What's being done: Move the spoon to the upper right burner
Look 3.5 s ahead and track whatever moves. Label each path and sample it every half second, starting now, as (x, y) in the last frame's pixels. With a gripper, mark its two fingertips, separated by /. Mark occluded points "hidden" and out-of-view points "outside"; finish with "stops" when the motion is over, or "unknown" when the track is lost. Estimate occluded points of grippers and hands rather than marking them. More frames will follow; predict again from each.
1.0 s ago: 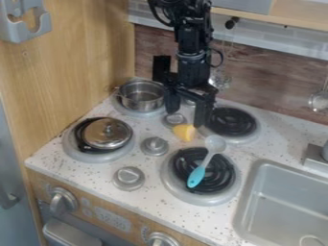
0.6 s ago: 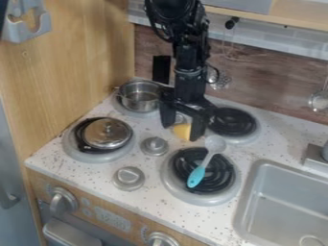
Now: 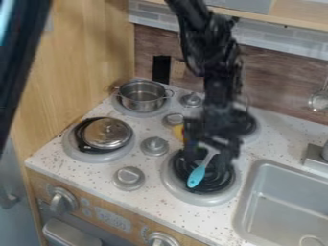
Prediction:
spoon with teal handle: (207, 160) (209, 161) (223, 165) (233, 144) (246, 122) (248, 117) (230, 109) (229, 109)
black robot gripper: (189, 163)/(221, 175) (195, 172)/(221, 182) (210, 176)/(222, 182) (219, 153)/(231, 160) (232, 130)/(242, 137) (234, 126)/(244, 133) (219, 117)/(229, 123) (208, 119)/(233, 130)

